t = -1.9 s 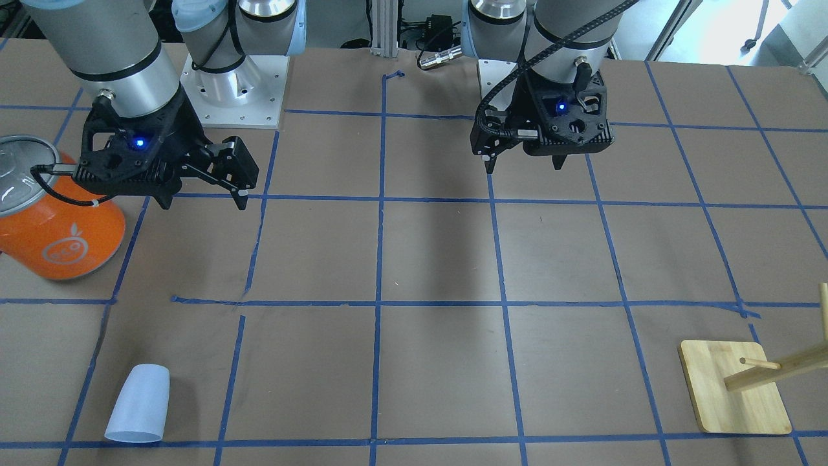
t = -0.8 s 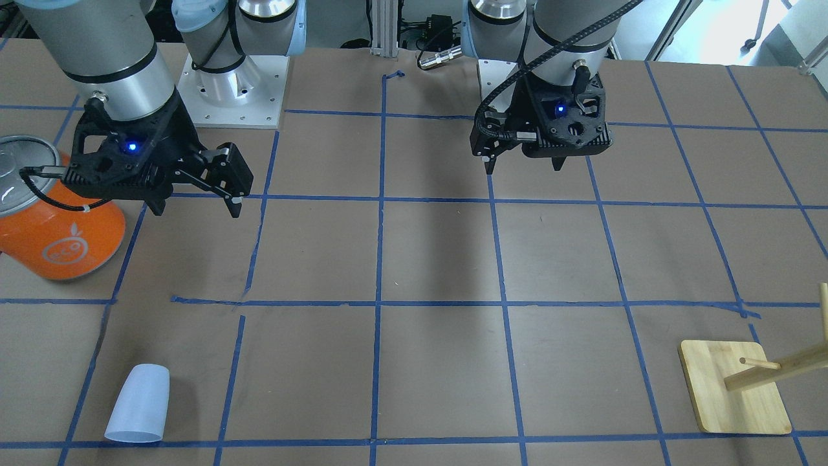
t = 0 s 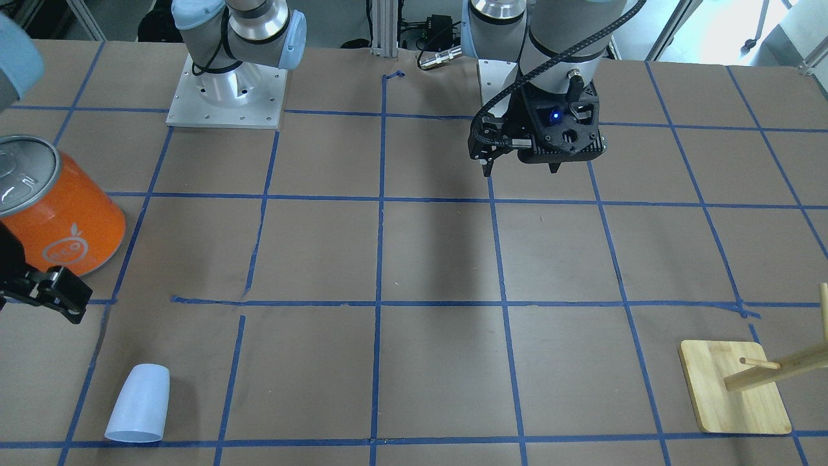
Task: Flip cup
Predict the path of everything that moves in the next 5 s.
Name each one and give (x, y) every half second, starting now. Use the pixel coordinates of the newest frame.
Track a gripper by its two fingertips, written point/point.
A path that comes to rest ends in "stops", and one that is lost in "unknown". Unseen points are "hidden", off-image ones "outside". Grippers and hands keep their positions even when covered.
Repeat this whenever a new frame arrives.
pale blue cup: (138, 404) (138, 404) (138, 404) (138, 404) (138, 404) (137, 404) (138, 404) (138, 404) (137, 403) (167, 398) (215, 390)
robot's right gripper: (77, 315)/(4, 307) (95, 366)/(28, 363) (128, 386)/(66, 388) (147, 394)/(87, 398) (150, 412)/(91, 416) (158, 415)/(99, 420) (160, 423)/(104, 422) (165, 428)/(114, 421) (156, 427)/(126, 422) (164, 415)/(146, 414) (217, 397)/(198, 402)

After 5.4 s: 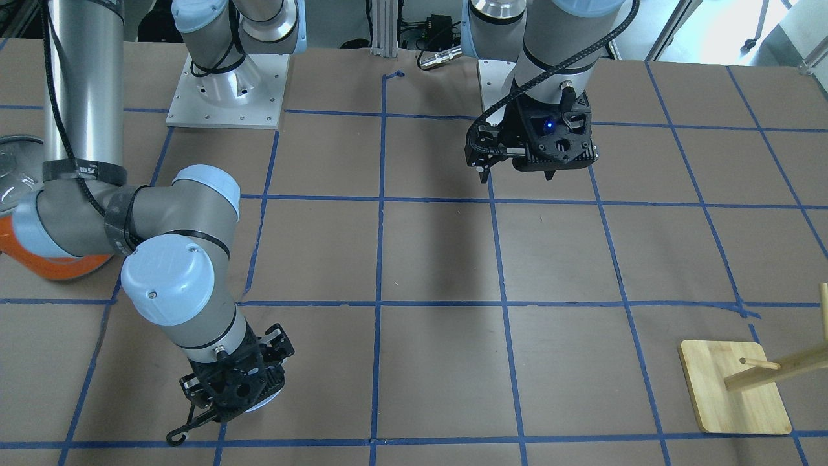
pale blue cup: (252, 384) (274, 344) (281, 333) (288, 325) (299, 321) (316, 322) (334, 320) (353, 316) (372, 312) (379, 309) (386, 305)
robot's right gripper: (264, 381)/(247, 390) (294, 336)/(282, 349) (308, 316)/(298, 329) (310, 318)/(300, 331) (322, 314)/(314, 328) (344, 321)/(337, 334) (365, 314)/(359, 328) (381, 312)/(377, 325) (391, 309)/(387, 322) (401, 304)/(398, 317) (406, 302)/(403, 314)

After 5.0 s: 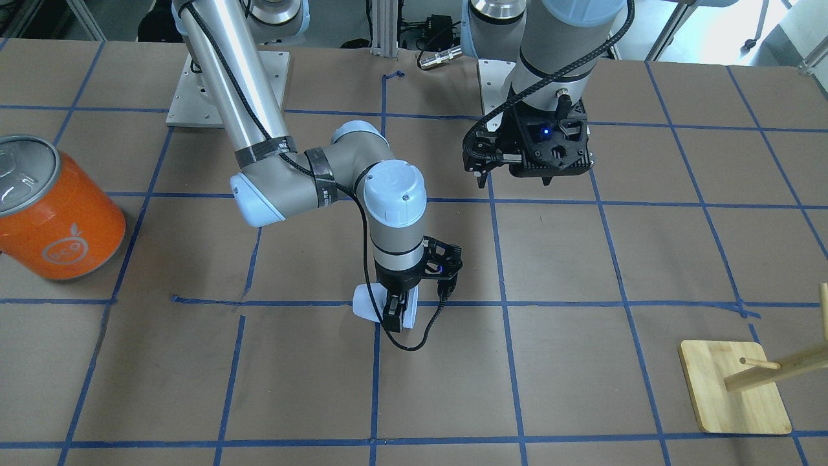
pale blue cup: (386, 306) (393, 304) (398, 302) (403, 304) (409, 307) (415, 311) stops
robot's right gripper: (406, 302)/(403, 314) (412, 300)/(409, 313) (416, 298)/(413, 311) (428, 293)/(423, 317) (417, 296)/(410, 326) (387, 292)/(374, 323) (339, 260)/(320, 289) (297, 245)/(254, 273) (268, 207)/(211, 223) (223, 147)/(148, 158) (223, 136)/(148, 146)

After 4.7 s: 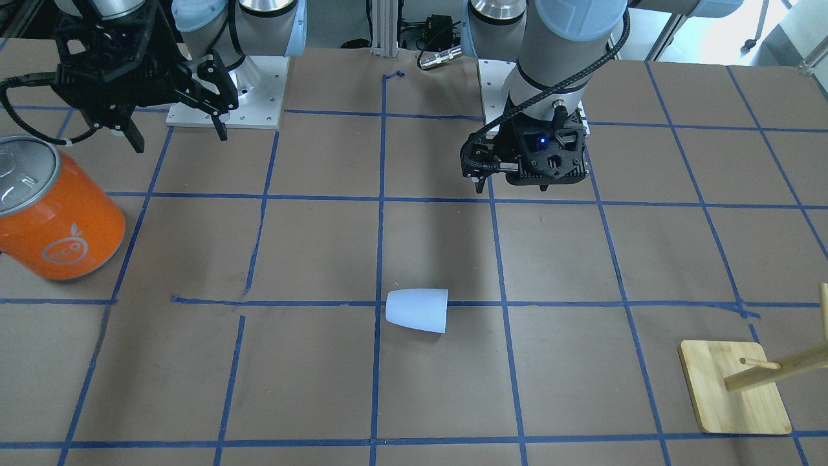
robot's left gripper: (537, 185)/(479, 187) (536, 190)/(478, 191) (542, 218)/(485, 212) (508, 261)/(455, 246) (494, 300)/(449, 279) (464, 320)/(427, 298) (453, 318)/(417, 300) (439, 309)/(406, 295) (428, 301)/(399, 291) (414, 293)/(399, 288) (418, 290)/(415, 289)
robot's right gripper: (222, 138)/(147, 149) (221, 136)/(145, 145) (224, 138)/(150, 142) (221, 154)/(148, 153) (220, 163)/(147, 161) (221, 165)/(148, 163) stops

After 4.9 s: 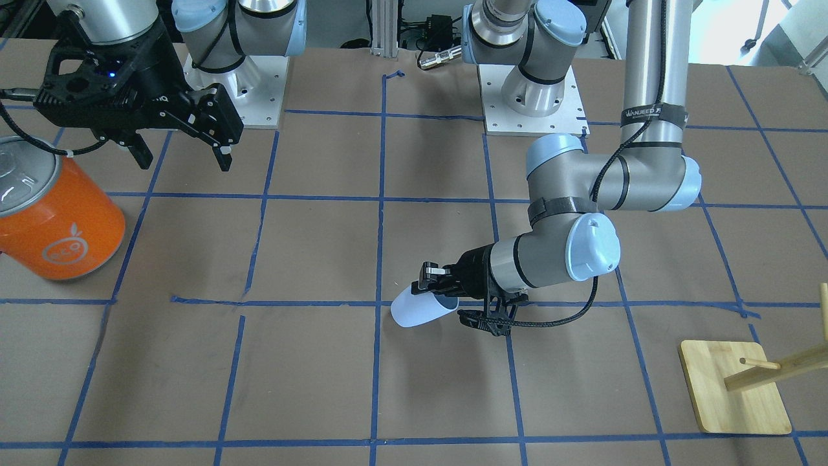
pale blue cup: (423, 306) (436, 307) (484, 325) (550, 351) (565, 358) (564, 360) (570, 361) (575, 366) (579, 371) stops
robot's left gripper: (414, 289)/(411, 288) (430, 289)/(427, 288) (487, 300)/(484, 299) (542, 325)/(539, 325) (550, 340)/(547, 340) (549, 341)/(546, 341) (554, 339)/(550, 338) (557, 347)/(554, 346) (557, 358)/(554, 357) (582, 365)/(544, 357) (603, 333)/(545, 324)

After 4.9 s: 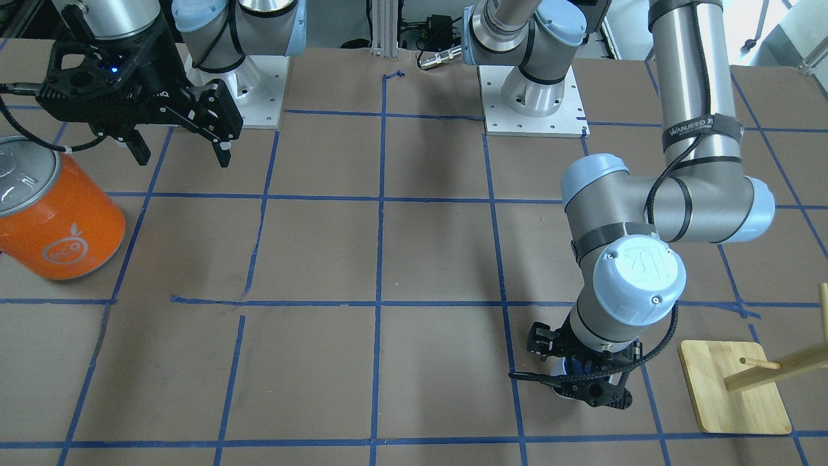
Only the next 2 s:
robot's left gripper: (602, 350)/(547, 340) (595, 257)/(531, 252) (568, 158)/(500, 155) (566, 164)/(498, 161) (561, 167)/(494, 166)
robot's right gripper: (224, 163)/(151, 161) (225, 162)/(153, 161) (231, 167)/(160, 165) (250, 196)/(179, 195) (242, 189)/(169, 188)

